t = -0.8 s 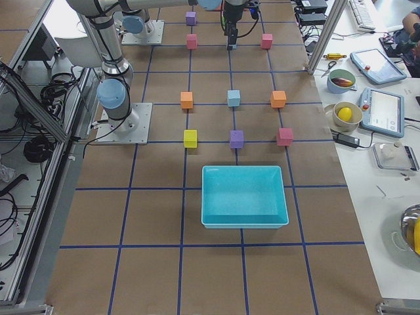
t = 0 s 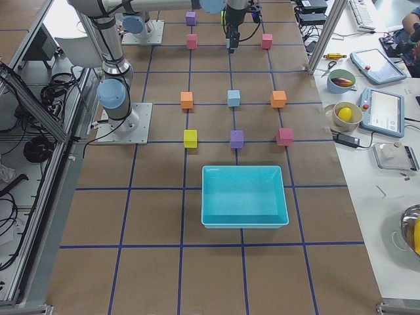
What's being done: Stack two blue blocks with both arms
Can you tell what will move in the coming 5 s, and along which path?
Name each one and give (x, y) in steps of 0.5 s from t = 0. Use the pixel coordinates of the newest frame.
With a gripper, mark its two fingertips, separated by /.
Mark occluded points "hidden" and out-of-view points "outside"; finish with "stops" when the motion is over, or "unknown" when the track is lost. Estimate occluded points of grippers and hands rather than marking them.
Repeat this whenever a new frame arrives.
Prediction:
light blue block: (234, 98) (234, 98) (234, 98) (231, 95) (220, 82) (209, 70) stops
right gripper: (231, 53)/(231, 48) (232, 70)/(232, 65) (234, 87)/(233, 82) (232, 98)/(232, 92) (221, 85)/(221, 80) (209, 73)/(210, 67) (217, 65)/(217, 60) (225, 58)/(224, 53) (233, 51)/(231, 46) (223, 52)/(224, 47) (221, 52)/(222, 47)

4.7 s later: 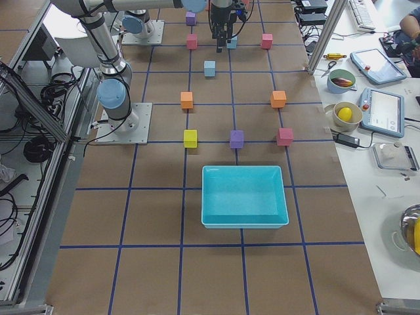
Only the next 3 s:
light blue block: (232, 41) (227, 46) (222, 50) (217, 54) (210, 60) stops
left gripper: (229, 43)/(230, 38) (224, 47)/(225, 42) (218, 51)/(220, 47) (212, 56)/(214, 51) (205, 61)/(207, 56) (205, 61)/(206, 56) (210, 49)/(210, 44)

